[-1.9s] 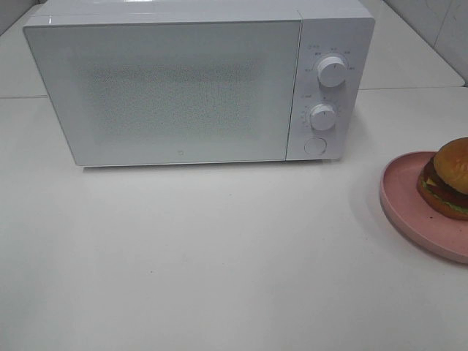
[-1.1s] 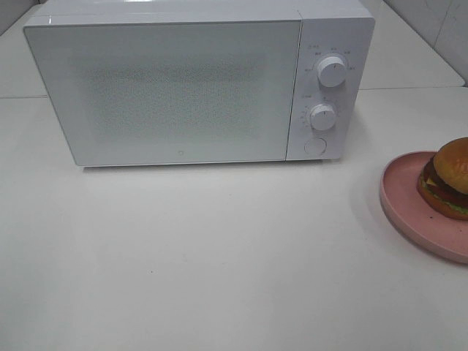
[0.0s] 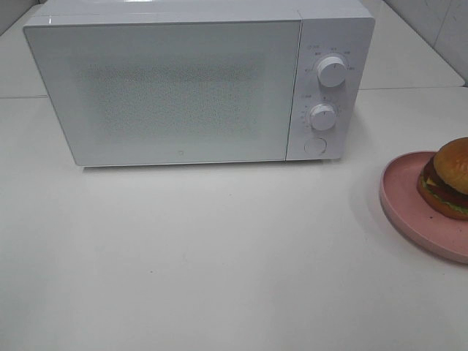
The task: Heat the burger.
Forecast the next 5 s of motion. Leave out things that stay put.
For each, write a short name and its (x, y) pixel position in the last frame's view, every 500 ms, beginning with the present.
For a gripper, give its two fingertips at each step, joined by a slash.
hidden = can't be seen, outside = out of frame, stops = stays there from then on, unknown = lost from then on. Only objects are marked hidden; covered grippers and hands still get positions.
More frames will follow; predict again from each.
white microwave door: (173, 93) (173, 93) (173, 93) (173, 93) (173, 93) (173, 93) (173, 93) (173, 93) (173, 93) (167, 99) (137, 131)
right gripper: outside outside outside outside (395, 105)/(397, 100) (298, 140)/(300, 136) (319, 150)/(318, 146) (317, 144)/(317, 140) (312, 147)/(312, 143) stops

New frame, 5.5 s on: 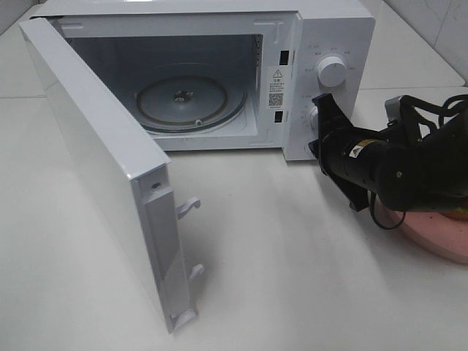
white microwave door: (108, 162) (102, 166) (95, 169) stops
pink plate: (450, 207) (450, 207) (450, 207) (450, 207) (450, 207) (452, 207) (454, 206) (459, 202) (461, 202) (466, 203) (456, 203)
burger: (458, 179) (458, 179) (458, 179) (458, 179) (458, 179) (459, 179) (461, 178) (466, 173) (467, 174) (467, 175) (457, 171)
right gripper: (311, 148)/(310, 144) (322, 170)/(327, 167) (333, 192)/(345, 190) (334, 210)/(352, 205) (335, 219)/(382, 199) (359, 218)/(413, 200) (384, 217)/(432, 204) (384, 221)/(414, 213) (396, 214)/(404, 208) (412, 218)/(419, 212) (410, 225)/(416, 218)

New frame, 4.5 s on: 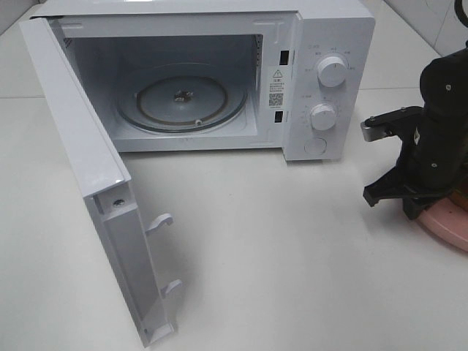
pink plate: (466, 203) (456, 203) (446, 204) (436, 205) (419, 212) (389, 217) (348, 208) (319, 194) (291, 180) (257, 158) (224, 138)
burger: (467, 175) (457, 171) (446, 166) (433, 164) (407, 173) (365, 185) (321, 176) (293, 164) (265, 153) (234, 134) (203, 117)
right gripper: (412, 218)/(419, 212) (410, 225)/(416, 218) (408, 232)/(412, 225) (412, 243)/(415, 235) (437, 265)/(440, 255) (436, 260)/(438, 251) (401, 251)/(404, 241) (373, 235)/(375, 226) (344, 219)/(347, 211) (305, 193)/(307, 185) (266, 168)/(269, 161)

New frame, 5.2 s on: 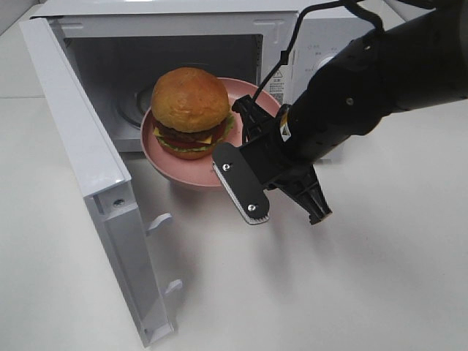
pink plate: (212, 133) (193, 121) (195, 111) (196, 101) stops
burger: (192, 113) (173, 100) (178, 89) (183, 77) (181, 77) stops
right gripper: (252, 162)/(254, 154) (229, 145)/(231, 137) (225, 137)/(226, 130) (220, 130)/(221, 123) (212, 131)/(219, 125) (205, 135)/(221, 127) (200, 137)/(228, 127) (195, 139)/(235, 127) (211, 147)/(257, 135) (257, 138)/(306, 126) (355, 118)/(409, 114)

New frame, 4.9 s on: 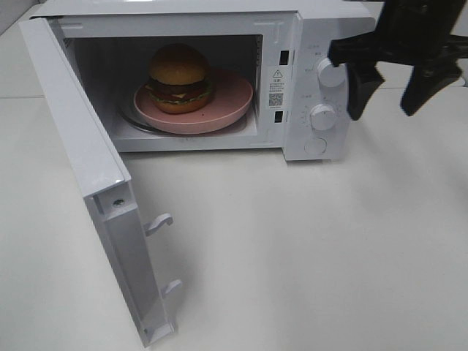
white microwave door: (94, 170) (94, 170) (94, 170) (94, 170) (94, 170) (94, 170) (94, 170) (94, 170) (94, 170) (159, 135) (165, 119)
left gripper: outside outside outside outside outside outside outside outside (45, 153)/(45, 148) (118, 143)/(119, 139) (163, 135)/(164, 131)

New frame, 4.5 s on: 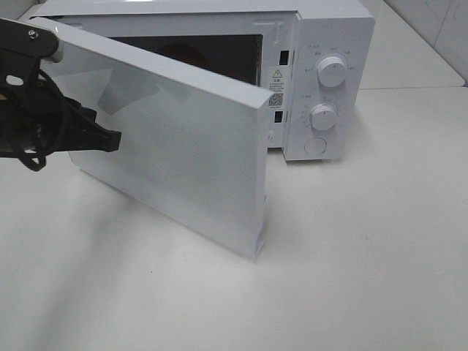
white microwave door: (159, 135) (165, 119) (170, 103) (173, 96) stops
left gripper: (118, 143)/(119, 139) (163, 135)/(164, 131) (207, 127)/(208, 123) (235, 120)/(236, 116) (253, 113)/(254, 109) (270, 106)/(271, 102) (276, 116)/(278, 112) (176, 104)/(179, 99) (101, 93)/(104, 88) outside outside

